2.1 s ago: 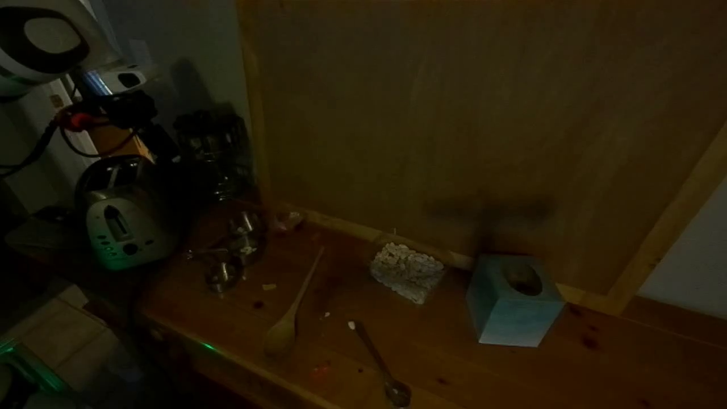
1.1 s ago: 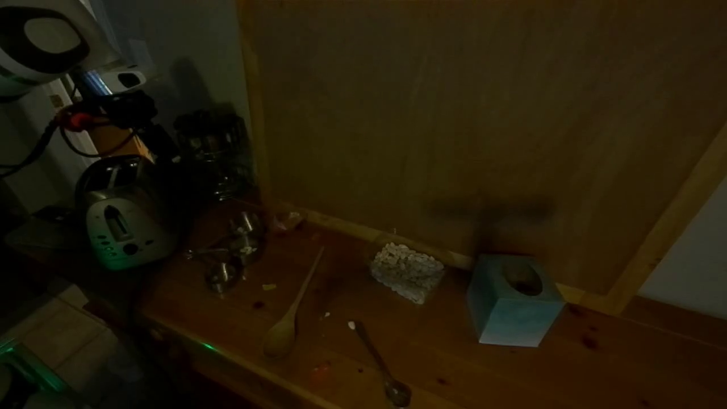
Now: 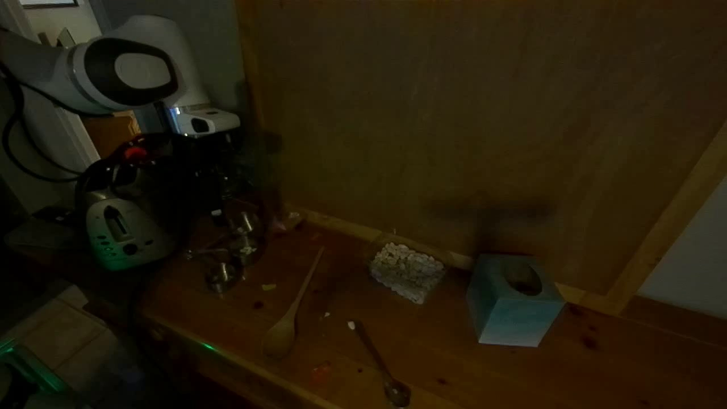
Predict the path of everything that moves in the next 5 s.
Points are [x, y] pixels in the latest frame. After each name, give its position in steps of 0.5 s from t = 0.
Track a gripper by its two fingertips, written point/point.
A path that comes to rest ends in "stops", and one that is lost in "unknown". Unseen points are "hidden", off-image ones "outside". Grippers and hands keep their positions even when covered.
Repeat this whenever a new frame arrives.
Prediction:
gripper: [224, 223]/[222, 210] [225, 229]/[224, 215] [226, 231]/[225, 217] [252, 243]/[244, 221] [260, 256]/[246, 234] [271, 277]/[257, 253] [269, 295]/[254, 271] [268, 296]/[256, 277] [274, 291]/[264, 275] [286, 287]/[277, 274] [291, 284]/[285, 275]

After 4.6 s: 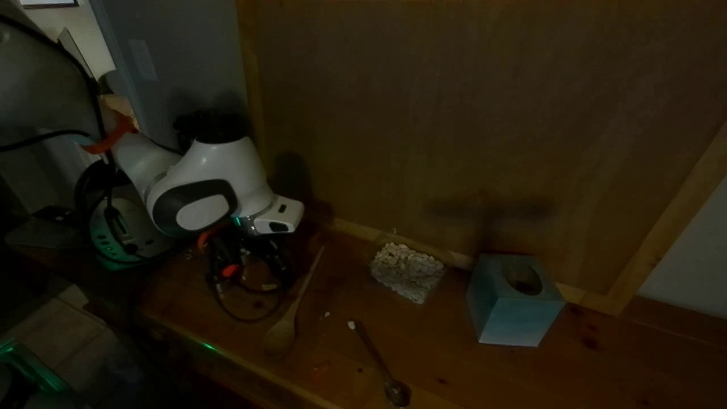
small yellow food piece: [269, 286] [269, 286] [269, 286] [269, 286] [269, 287] [268, 289] [268, 291] [271, 298] [274, 309] [275, 320] [276, 328]
gripper: [288, 287]/[278, 273] [292, 287]/[284, 275] [288, 297]/[274, 276] [285, 288]/[279, 279] [282, 293]/[274, 280] [278, 287]/[278, 286] [279, 288]/[278, 287] [284, 295]/[283, 293] [290, 311]/[289, 309] [289, 321]/[287, 317] [287, 331]/[286, 326]

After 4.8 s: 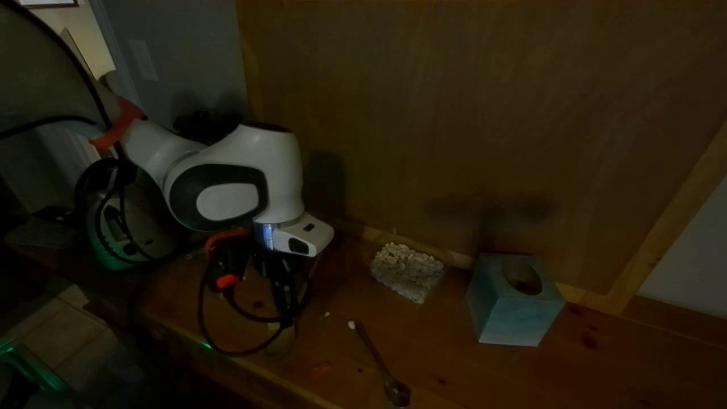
wooden spoon: [291, 311] [291, 311] [291, 311] [291, 311] [291, 306] [292, 299] [293, 294] [293, 292] stops
gripper: [287, 326]/[287, 323] [287, 336]/[285, 327] [291, 338]/[287, 323] [297, 341]/[291, 310] [293, 337]/[290, 304] [289, 329]/[289, 294] [298, 324]/[299, 289] [299, 323]/[301, 288] [299, 319]/[300, 284] [294, 314]/[295, 279] [289, 318]/[289, 284]

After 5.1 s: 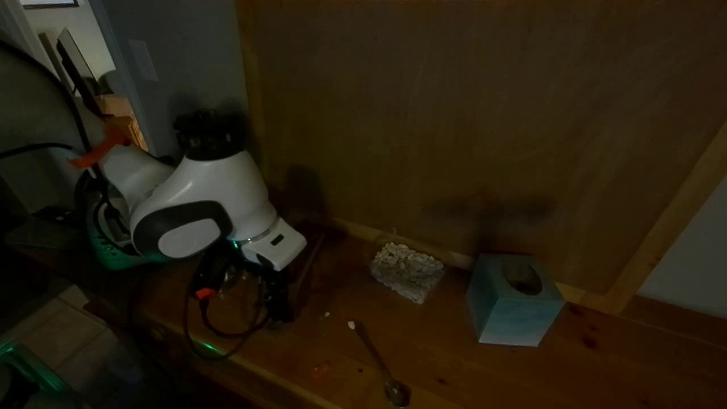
gripper: [289, 318]/[289, 284] [288, 319]/[286, 286] [294, 317]/[290, 284] [291, 319]/[286, 288] [289, 319]/[282, 289] [291, 316]/[280, 290] [292, 315]/[278, 292] [293, 313]/[278, 291] [295, 306]/[276, 287] [291, 287]/[269, 272] [291, 284]/[268, 269]

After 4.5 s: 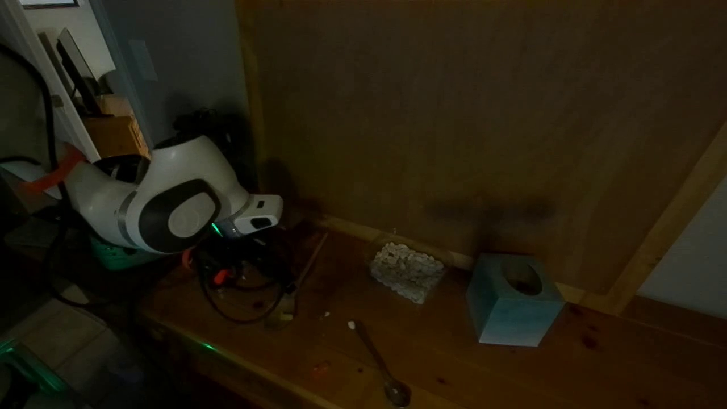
small yellow food piece: [286, 317] [286, 317] [286, 317] [286, 317] [286, 317] [286, 317] [286, 317] [283, 314] [280, 312] [275, 307] [260, 299]
wooden spoon: [292, 290] [292, 290] [292, 290] [292, 290] [292, 290] [292, 290] [292, 290] [292, 289] [293, 288] [287, 283] [268, 278]
gripper: [291, 289]/[270, 273] [291, 284]/[269, 269] [292, 275]/[267, 265] [300, 264]/[271, 257] [308, 262]/[278, 255] [315, 263]/[293, 258] [320, 265]/[300, 260] [315, 264]/[310, 263] [317, 264]/[312, 263] [317, 257]/[312, 256] [291, 248]/[286, 247]

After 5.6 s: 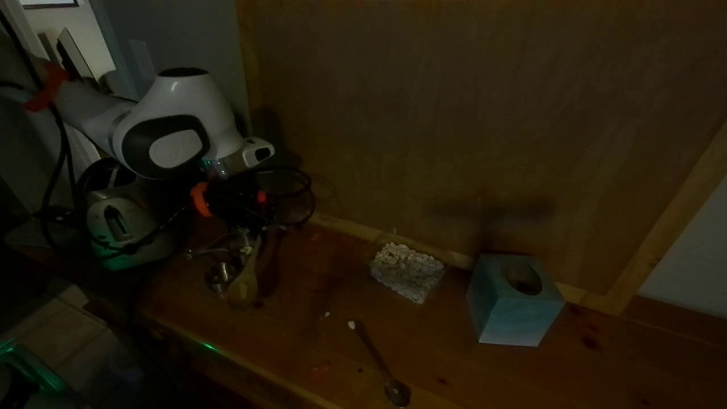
small yellow food piece: [244, 291] [242, 289] [240, 273] [240, 257] [241, 243] [239, 240] stops
wooden spoon: [249, 272] [247, 270] [242, 255] [239, 239] [237, 226] stops
gripper: [265, 236]/[259, 237] [263, 235]/[257, 236] [254, 221]/[248, 222] [240, 201]/[234, 202] [237, 188]/[231, 190] [232, 183]/[227, 184] [231, 178]/[225, 179] [230, 173]/[224, 174] [233, 173]/[227, 174] stops

